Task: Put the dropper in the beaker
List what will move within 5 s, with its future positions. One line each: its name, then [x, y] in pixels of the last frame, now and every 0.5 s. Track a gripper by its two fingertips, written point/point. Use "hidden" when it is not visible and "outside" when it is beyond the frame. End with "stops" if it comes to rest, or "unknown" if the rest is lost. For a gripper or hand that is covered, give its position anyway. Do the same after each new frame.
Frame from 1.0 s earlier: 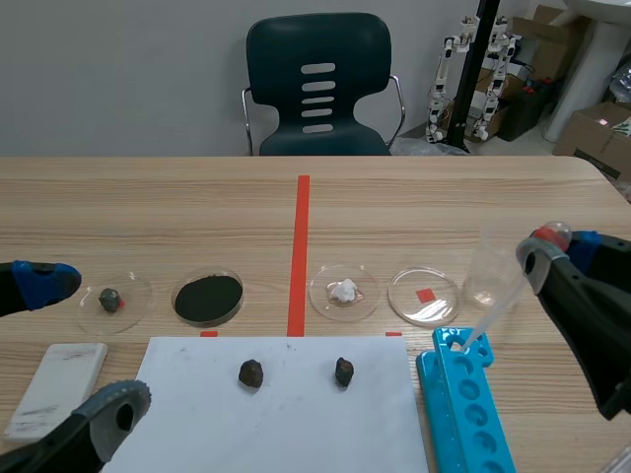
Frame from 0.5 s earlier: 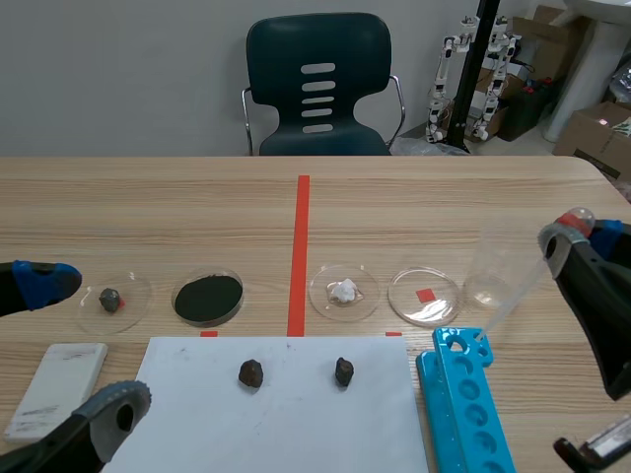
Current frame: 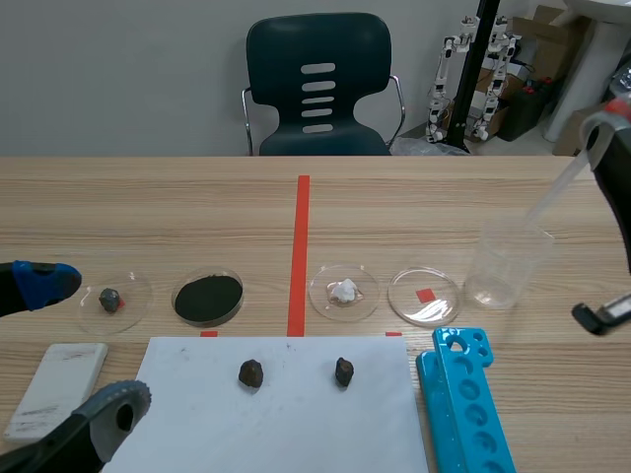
clear plastic dropper with red band: [582, 156] [612, 108] [573, 142] [528, 203] [508, 223] [494, 234] [486, 242] [487, 245] stops
robot's right gripper: [606, 126]/[609, 125] outside [578, 111]/[588, 108] [532, 172]/[540, 171] [509, 195]/[517, 193] [505, 206]/[522, 203] [475, 215]/[559, 191] [488, 240]/[581, 206] [517, 256]/[625, 214] [522, 249]/outside [522, 249]/outside

